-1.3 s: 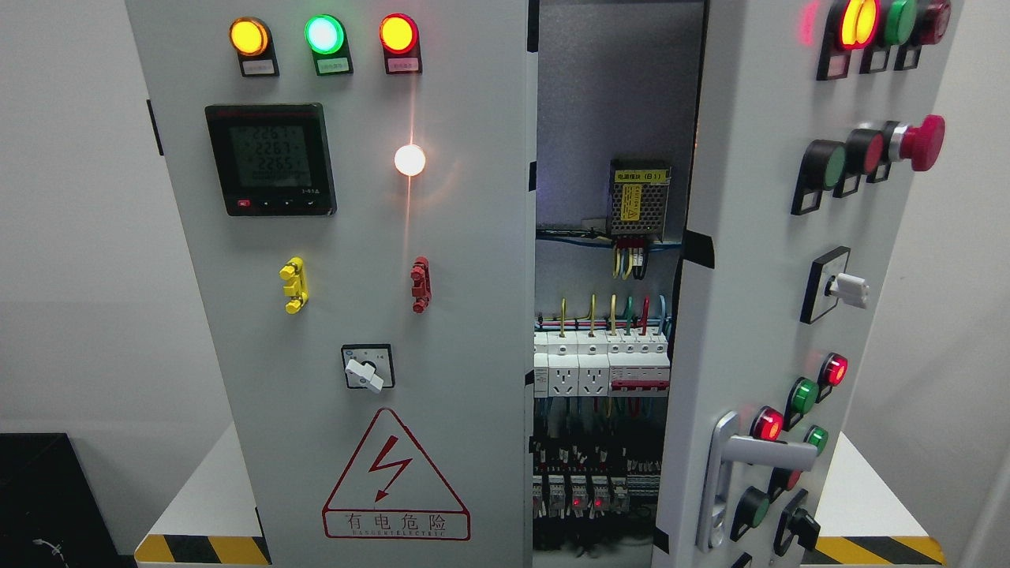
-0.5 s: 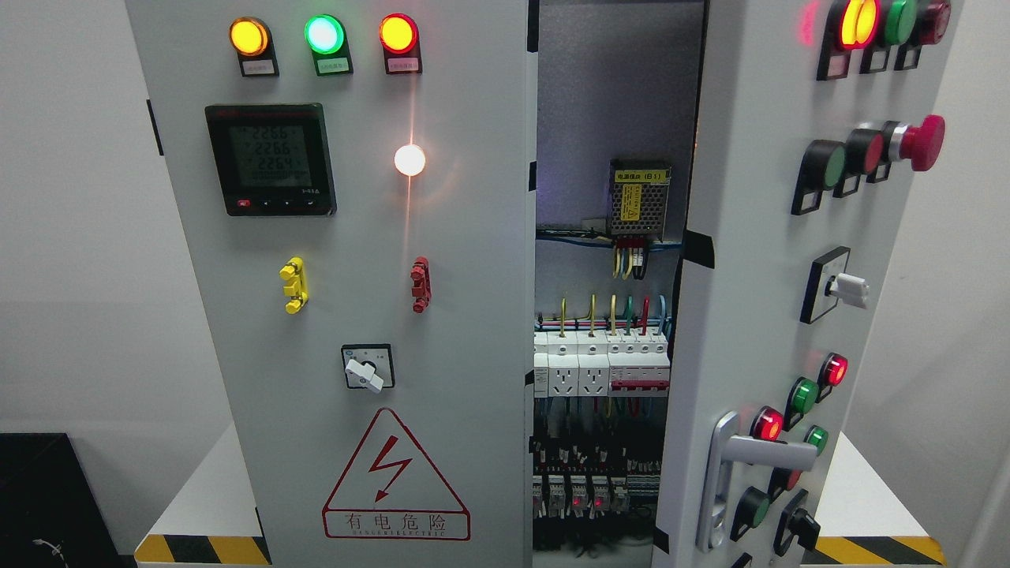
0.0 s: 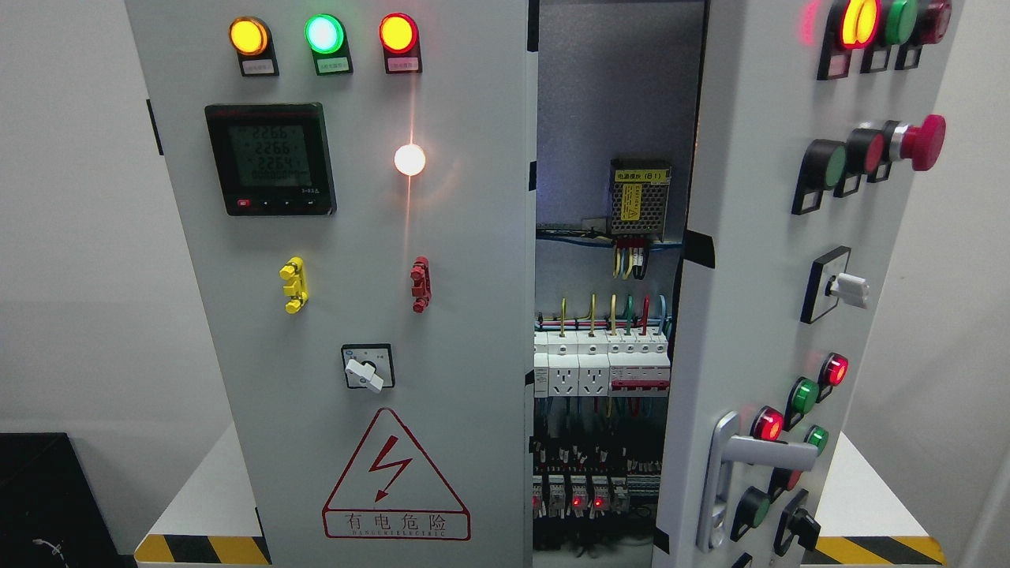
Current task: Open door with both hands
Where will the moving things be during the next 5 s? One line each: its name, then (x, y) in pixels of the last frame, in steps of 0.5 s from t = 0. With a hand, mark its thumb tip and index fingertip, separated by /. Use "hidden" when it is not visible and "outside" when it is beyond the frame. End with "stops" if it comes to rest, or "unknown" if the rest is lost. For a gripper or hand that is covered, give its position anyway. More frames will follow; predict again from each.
left robot hand: outside outside outside outside outside outside outside (429, 524)/(518, 488) (437, 441)/(541, 409) (458, 337)/(583, 322) (509, 235)/(654, 254)

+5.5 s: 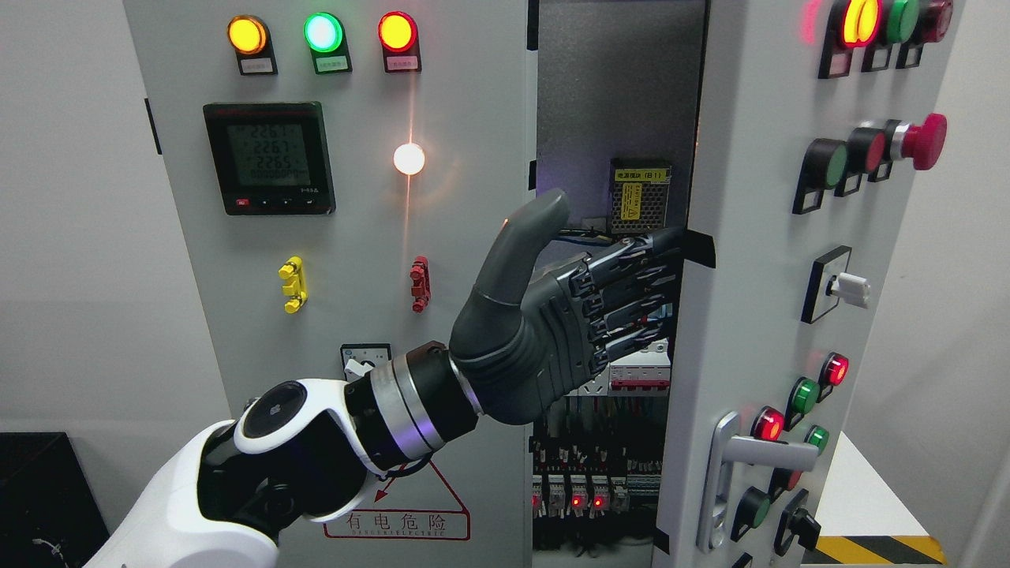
grey cabinet door with handle and buttons: (794, 271) (802, 271) (830, 271) (877, 281) (927, 296) (937, 307) (939, 313) stops
left robot hand: (560, 196)/(686, 234) (603, 191)/(718, 232) (653, 201)/(775, 246) (749, 225)/(877, 280) (874, 256)/(987, 325) (986, 275)/(1006, 367) (1008, 313)/(1008, 413) (1008, 356)/(1008, 460) (1008, 373)/(1008, 481) (1008, 353)/(1008, 452) (927, 344)/(944, 423)

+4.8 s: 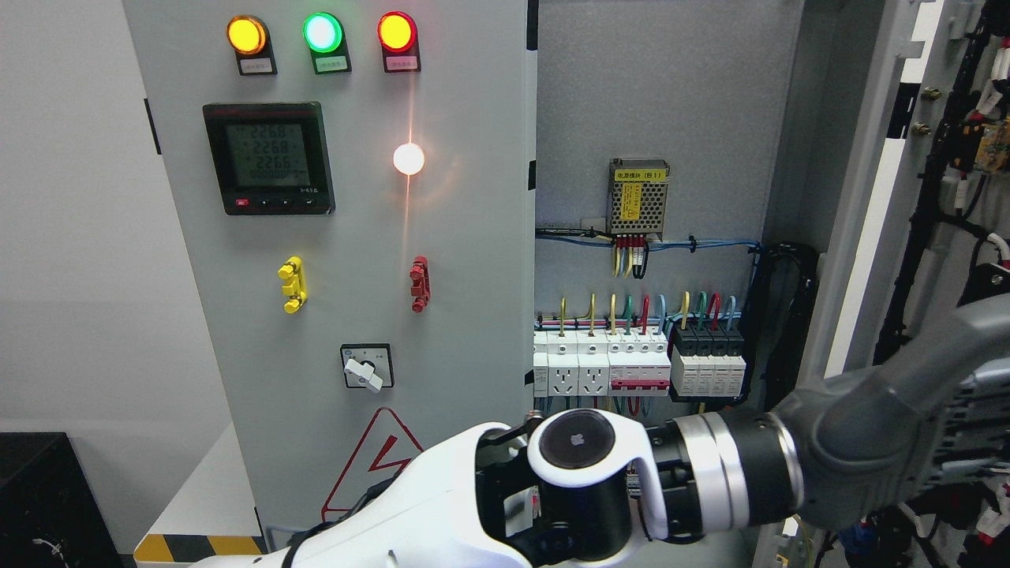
left robot hand: (1008, 308)/(1008, 398) (790, 403)/(834, 465) (569, 498)/(659, 531) outside outside outside outside outside outside outside outside

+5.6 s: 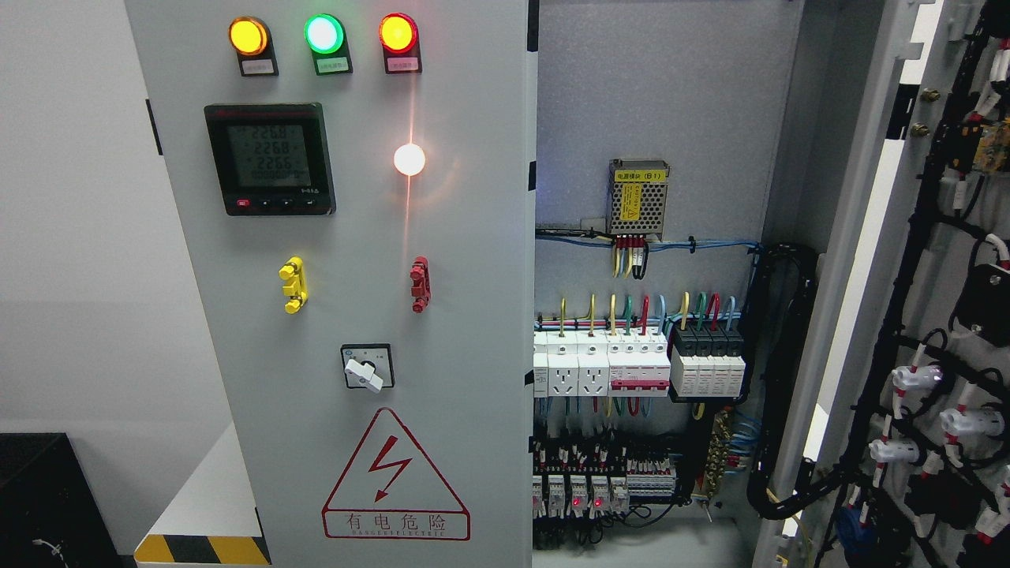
right robot hand: outside outside outside outside outside outside outside (643, 406)/(626, 361) (624, 361)/(608, 326) (609, 323)/(592, 297) (608, 310)/(584, 288)

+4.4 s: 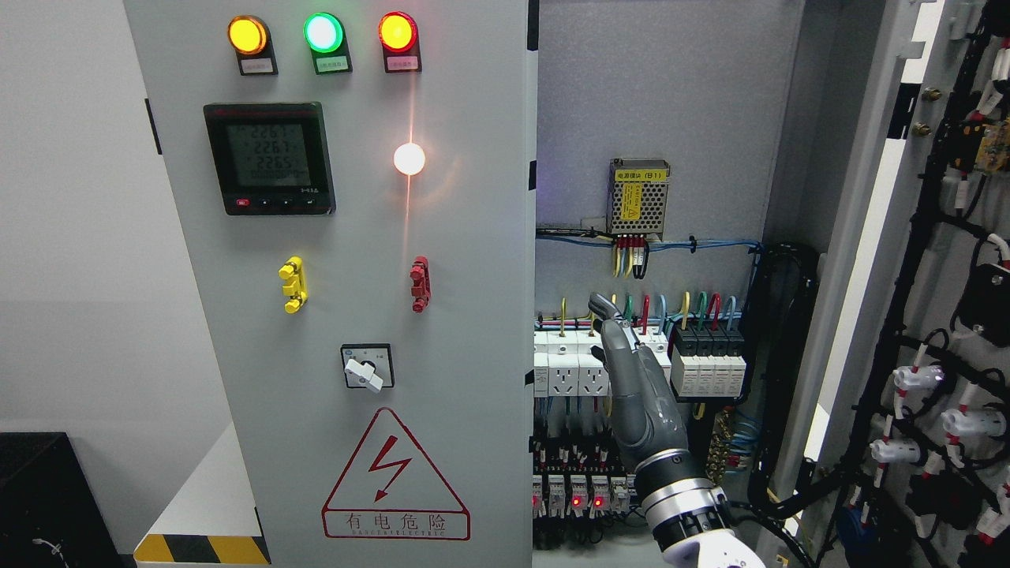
right robot hand: (609, 325)/(593, 298) (608, 312)/(585, 289) (610, 298)/(579, 281) (619, 284)/(579, 275) (620, 282)/(568, 274) (613, 282)/(552, 273) (606, 281)/(541, 271) (608, 273)/(537, 267) (611, 268)/(540, 265) (609, 268)/(534, 267) (605, 267)/(529, 267)

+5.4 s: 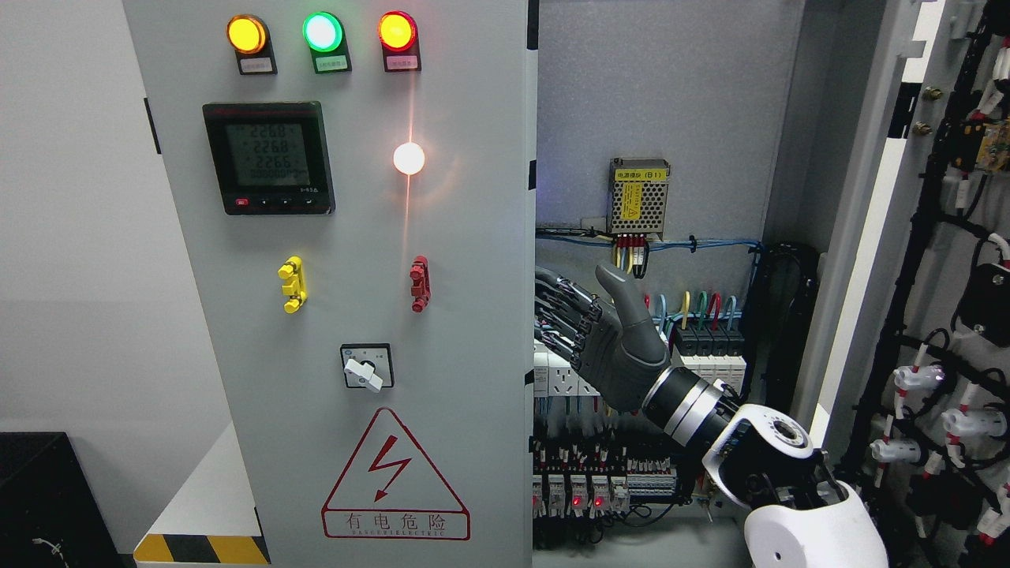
grey cabinet door with meter and warning sign: (360, 265) (359, 265) (357, 265) (349, 265) (282, 265) (170, 265) (129, 265) (122, 271) (102, 296) (100, 300) (98, 303)
right robot hand: (601, 267)/(526, 268) (596, 270)/(521, 271) (592, 270)/(516, 273) (581, 270)/(503, 275) (576, 301)/(488, 300) (531, 384)/(432, 387) (450, 492)/(349, 502) outside outside outside outside

